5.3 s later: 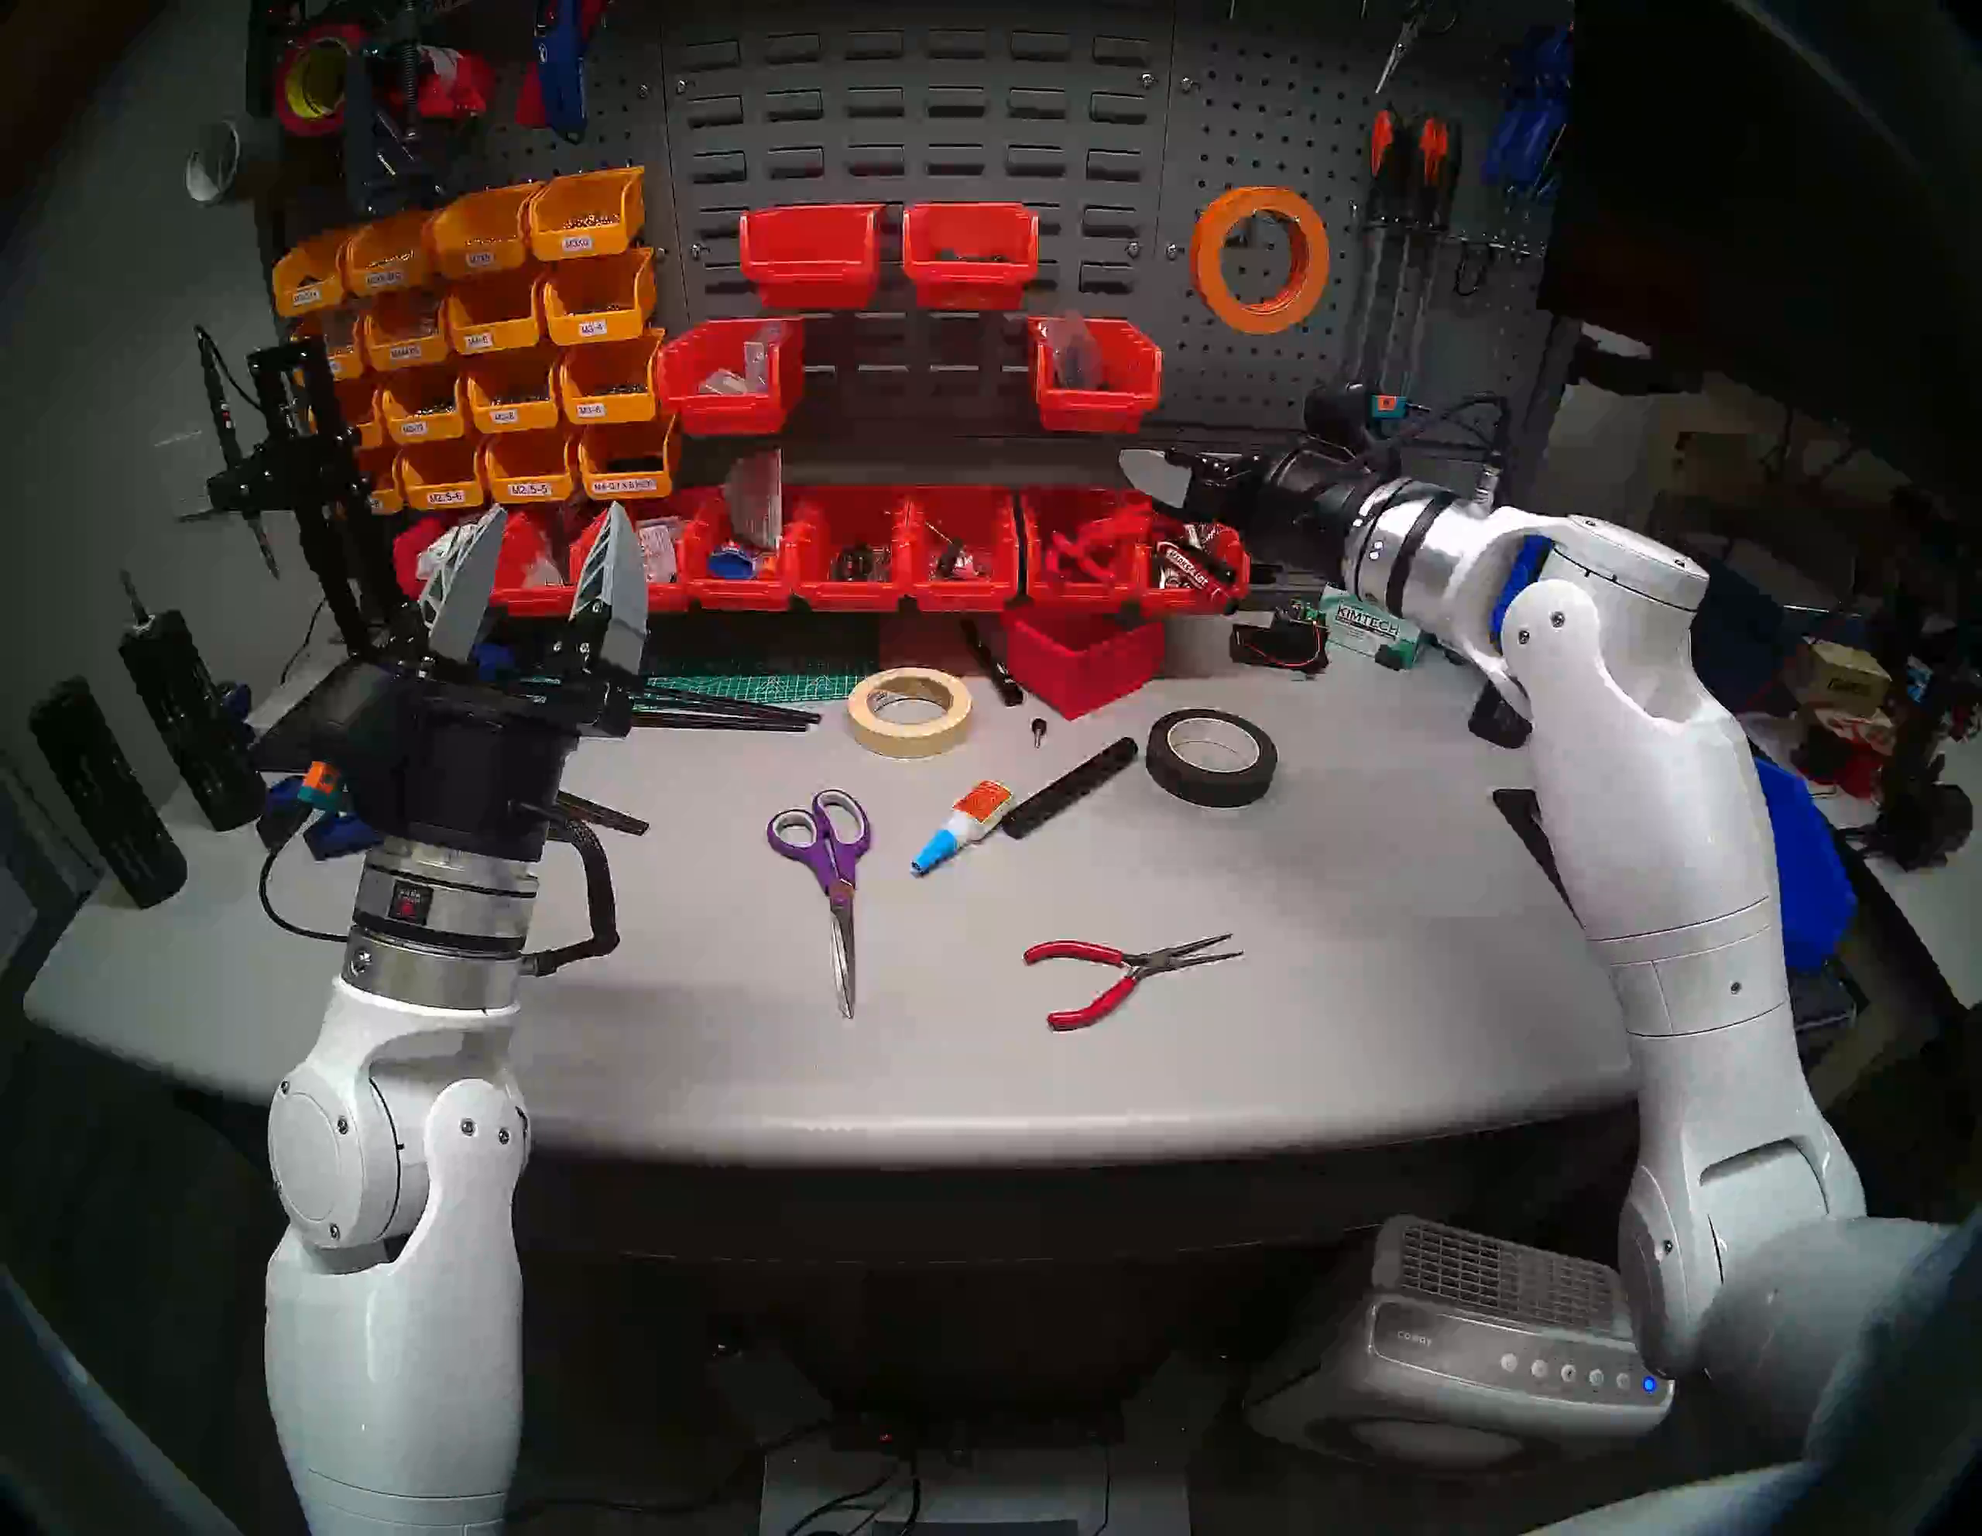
robot's left gripper: (475, 584)/(590, 584) (560, 589)/(671, 610) (692, 729)/(787, 771) (734, 835)/(819, 871) (781, 862)/(862, 901) (803, 928)/(885, 970) (810, 926)/(894, 981) (822, 931)/(904, 1003) (774, 894)/(861, 960) (769, 914)/(859, 967) (772, 919)/(855, 989)
robot's right gripper: (1239, 473)/(1174, 472) (1247, 502)/(1180, 510) (1292, 499)/(1219, 510) (1318, 529)/(1238, 532) (1314, 529)/(1234, 527) (1311, 519)/(1234, 517) (1319, 511)/(1243, 505) (1337, 504)/(1265, 493) (1338, 510)/(1269, 496) (1343, 502)/(1277, 487) (1378, 485)/(1316, 467)

